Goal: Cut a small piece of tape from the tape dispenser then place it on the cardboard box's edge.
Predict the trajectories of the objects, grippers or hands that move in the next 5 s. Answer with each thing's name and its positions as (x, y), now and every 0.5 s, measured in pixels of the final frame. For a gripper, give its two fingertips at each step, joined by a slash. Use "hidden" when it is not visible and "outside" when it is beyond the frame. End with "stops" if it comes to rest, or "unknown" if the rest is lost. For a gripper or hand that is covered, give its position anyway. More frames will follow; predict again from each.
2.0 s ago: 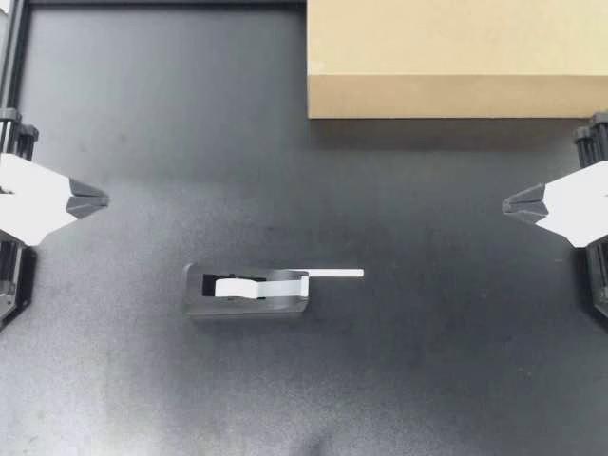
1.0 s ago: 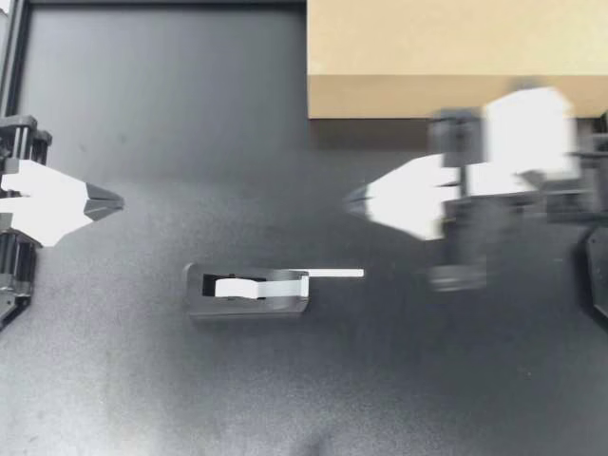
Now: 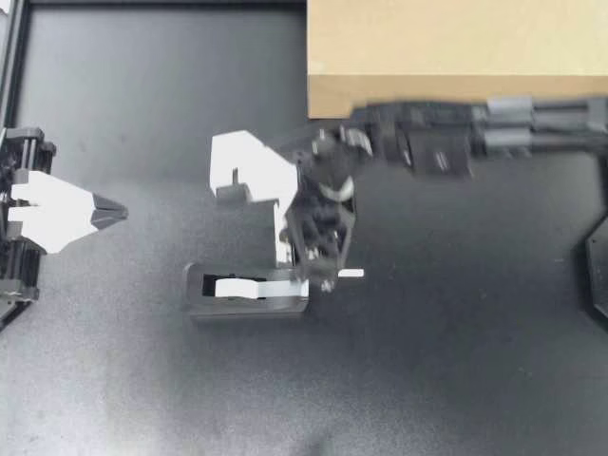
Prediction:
small piece of white tape: (282, 288) (282, 288) (282, 288) (282, 288) (282, 288) (294, 287) (314, 286) (331, 285) (331, 285) (340, 276) (329, 238)
robot's left gripper: (107, 213)/(107, 213) (108, 216)/(108, 216) (108, 219)/(108, 219) (108, 218)/(108, 218) (108, 218)/(108, 218) (108, 218)/(108, 218) (107, 217)/(107, 217) (107, 217)/(107, 217) (107, 217)/(107, 217) (108, 216)/(108, 216) (160, 221)/(160, 230)
robot's right gripper: (281, 261)/(281, 261) (275, 261)/(277, 252) (273, 276)/(278, 255) (279, 295)/(284, 274) (280, 289)/(282, 283) (275, 284)/(276, 282) (299, 287)/(299, 285) (327, 284)/(328, 283) (335, 284)/(335, 282) (340, 280)/(340, 279) (327, 223)/(327, 221)

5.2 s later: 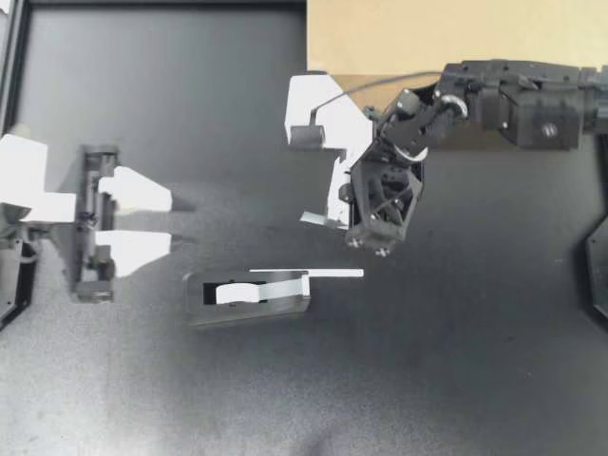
small piece of white tape: (325, 222) (293, 218) (279, 215) (265, 213) (264, 214) (263, 215) (276, 133) (303, 91) (320, 68) (313, 67) (311, 68)
robot's left gripper: (181, 204)/(180, 247) (219, 199)/(219, 245) (229, 200)/(230, 246) (231, 208)/(232, 235) (233, 218)/(233, 221) (233, 218)/(233, 221) (249, 140)/(251, 142) (287, 76)/(288, 76) (298, 73)/(299, 72) stops
robot's right gripper: (331, 219)/(331, 218) (294, 215)/(294, 213) (265, 210)/(264, 208) (260, 209)/(260, 208) (261, 215)/(261, 213) (258, 225)/(258, 187) (296, 161)/(302, 123) (341, 84)/(348, 66) (348, 59)/(349, 57) (330, 57)/(331, 56) (325, 58)/(325, 57)

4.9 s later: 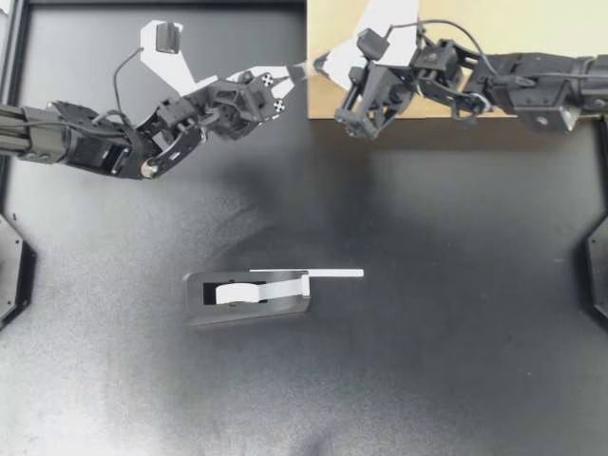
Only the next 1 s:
robot's left gripper: (293, 74)/(295, 73) (290, 78)/(297, 76) (272, 89)/(291, 86)
robot's right gripper: (328, 60)/(329, 59) (319, 54)/(320, 52) (318, 44)/(318, 42)

